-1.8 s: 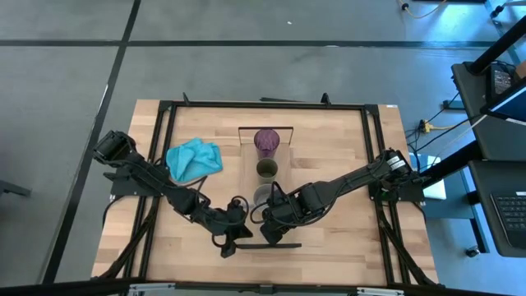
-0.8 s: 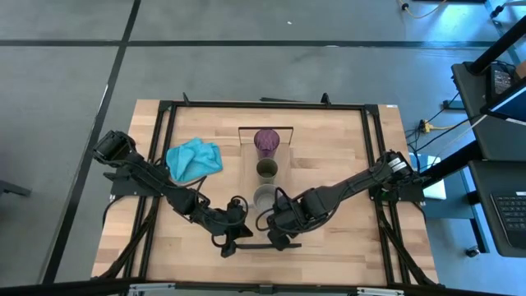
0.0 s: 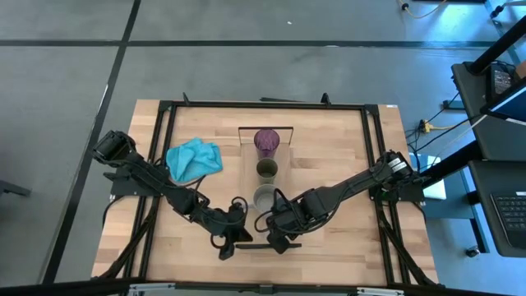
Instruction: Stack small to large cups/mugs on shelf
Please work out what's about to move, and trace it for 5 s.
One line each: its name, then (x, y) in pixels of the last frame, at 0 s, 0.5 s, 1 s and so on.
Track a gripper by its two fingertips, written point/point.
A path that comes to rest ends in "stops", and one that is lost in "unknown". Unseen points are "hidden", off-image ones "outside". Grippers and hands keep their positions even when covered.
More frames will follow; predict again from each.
robot's left gripper: (252, 240)/(252, 241) (252, 241)/(252, 242) (253, 239)/(252, 240) (253, 239)/(252, 240) (252, 243)/(252, 244) (255, 241)/(255, 242) (252, 239)/(252, 240) (243, 221)/(243, 221) (242, 216)/(242, 217) (243, 214)/(243, 214) (248, 210)/(248, 210)
robot's right gripper: (288, 234)/(288, 234) (287, 234)/(287, 234) (283, 234)/(283, 234) (282, 235)/(282, 235) (281, 235)/(281, 235) (281, 235)/(282, 235) (287, 234)/(287, 234) (289, 214)/(290, 214) (289, 201)/(291, 200) (285, 202)/(288, 200) (291, 196)/(293, 194)

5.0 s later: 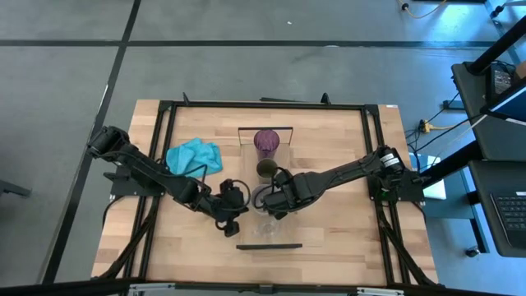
robot's left gripper: (248, 210)/(248, 210) (251, 203)/(251, 204) (253, 207)/(253, 208) (255, 209)/(255, 210) (256, 208)/(256, 209) (256, 210)/(256, 210) (258, 208)/(258, 209) (259, 213)/(258, 213) (252, 206)/(252, 206) (222, 198)/(222, 198) (202, 220)/(202, 220)
robot's right gripper: (291, 196)/(293, 194) (291, 197)/(293, 196) (291, 197)/(293, 196) (290, 197)/(293, 195) (290, 197)/(293, 195) (290, 196)/(293, 194) (290, 196)/(293, 194) (290, 196)/(293, 194) (290, 190)/(293, 188) (275, 198)/(277, 195) (270, 234)/(269, 229)

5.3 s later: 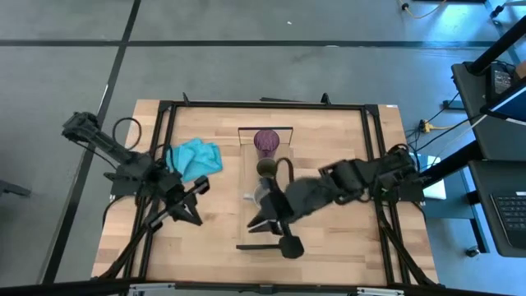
robot's left gripper: (200, 223)/(199, 224) (192, 195)/(191, 195) (191, 157)/(190, 158) (177, 159)/(176, 160) (186, 161)/(185, 162) (193, 163)/(193, 164) stops
robot's right gripper: (252, 235)/(251, 230) (237, 224)/(236, 221) (233, 156)/(233, 153) (238, 129)/(238, 126) (246, 107)/(246, 105) (248, 104)/(247, 102) (248, 105)/(248, 102) (224, 144)/(223, 141) (262, 142)/(261, 140) (325, 141)/(324, 138) (331, 149)/(330, 147)

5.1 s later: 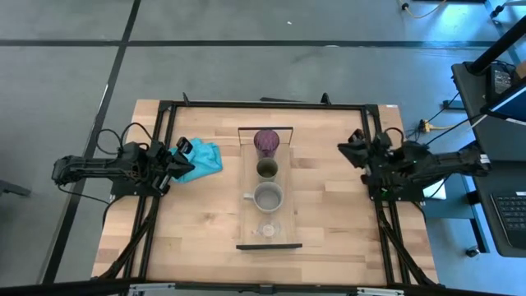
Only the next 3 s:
robot's right gripper: (337, 148)/(337, 145) (345, 147)/(345, 145) (341, 151)/(340, 149) (330, 160)/(330, 157) (326, 166)/(326, 164) stops

